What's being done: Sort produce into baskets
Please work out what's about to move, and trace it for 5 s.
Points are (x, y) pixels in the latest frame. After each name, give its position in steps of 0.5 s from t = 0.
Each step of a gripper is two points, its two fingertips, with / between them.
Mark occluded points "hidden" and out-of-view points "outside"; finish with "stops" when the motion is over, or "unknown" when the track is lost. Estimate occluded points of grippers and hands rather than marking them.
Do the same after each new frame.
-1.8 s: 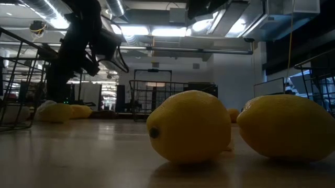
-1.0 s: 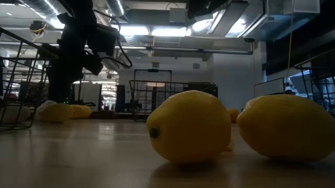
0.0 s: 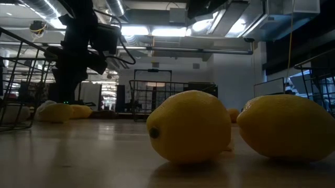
yellow lemon: (55, 113) (55, 113) (55, 113) (54, 113) (54, 113) (73, 100) (120, 51) (141, 61) (145, 76) (146, 86) (145, 88)
robot's left gripper: (66, 101)/(63, 100) (67, 101)/(66, 101) (66, 101)/(62, 100) (55, 110)/(51, 111) (56, 113)/(53, 113) (75, 100)/(72, 99) (122, 53)/(122, 48) (144, 60)/(147, 57) (145, 77)/(149, 77) (145, 86)/(148, 87) (144, 86)/(148, 87)

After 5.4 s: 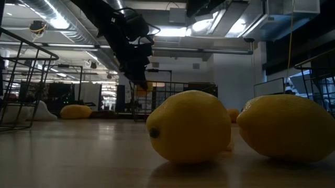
yellow lemon: (144, 89) (148, 103) (151, 114) stops
white garlic bulb: (40, 112) (40, 112) (40, 112) (40, 112) (40, 112) (40, 112) (40, 112) (40, 112) (40, 112) (42, 104) (47, 84)
robot's left gripper: (142, 88)/(146, 89) (141, 82)/(145, 83) (117, 52)/(119, 50) (91, 52)/(91, 49) (86, 62)/(84, 60) (69, 88)/(67, 89) (58, 102)/(55, 105) (55, 110)/(51, 114) (50, 115)/(47, 119) (51, 117)/(49, 118) (63, 104)/(63, 104)

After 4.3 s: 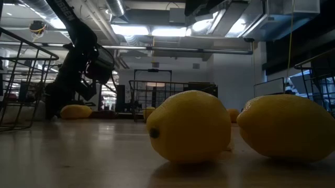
white garlic bulb: (40, 112) (45, 92) (50, 71) (54, 55) hidden hidden hidden hidden hidden hidden hidden
robot's left gripper: (50, 116)/(48, 119) (57, 114)/(56, 114) (65, 87)/(65, 87) (68, 38)/(68, 37) outside outside outside outside outside outside outside

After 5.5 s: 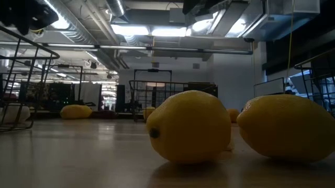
white garlic bulb: (16, 113) (16, 113) (16, 113) (16, 113) (16, 113) (16, 113) (22, 113) (29, 113) (31, 109) (34, 104) (37, 98)
robot's left gripper: (23, 33)/(7, 25) (61, 43)/(55, 42) (60, 57)/(57, 57) (40, 82)/(36, 84) (29, 93)/(22, 94) (16, 103)/(4, 101) (18, 109)/(6, 111) (32, 113)/(22, 115) (32, 114)/(23, 115) (31, 114)/(24, 115) (39, 103)/(33, 103)
robot's right gripper: (185, 14)/(205, 10) (185, 14)/(205, 10) (185, 14)/(205, 10) (184, 14)/(205, 10) (183, 17)/(203, 12) (181, 22)/(201, 14) stops

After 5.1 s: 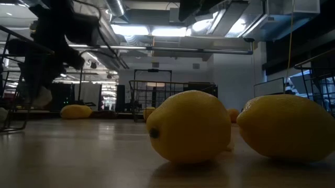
white garlic bulb: (37, 97) (39, 66) (35, 33) (13, 3) hidden hidden hidden hidden hidden hidden hidden
black wire basket: (18, 79) (18, 79) (18, 79) (18, 79) (18, 79) (18, 79) (18, 79) (21, 76) (23, 74) (20, 76) (17, 78)
robot's left gripper: (39, 98)/(33, 98) (53, 65)/(46, 61) (38, 43)/(26, 33) (3, 0)/outside outside outside outside outside outside outside outside

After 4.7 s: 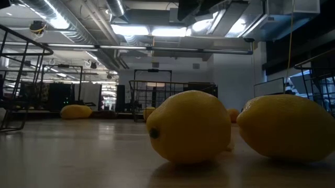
robot's left gripper: outside outside (31, 43)/(20, 37) (31, 64)/(24, 65) (27, 79)/(20, 80) (25, 85)/(21, 88) (21, 96)/(16, 99) (14, 102)/(5, 105) outside outside outside
robot's right gripper: (180, 20)/(200, 13) (180, 20)/(200, 13) (180, 21)/(200, 14) (180, 22)/(200, 15) (179, 21)/(200, 15) (175, 23)/(197, 18) stops

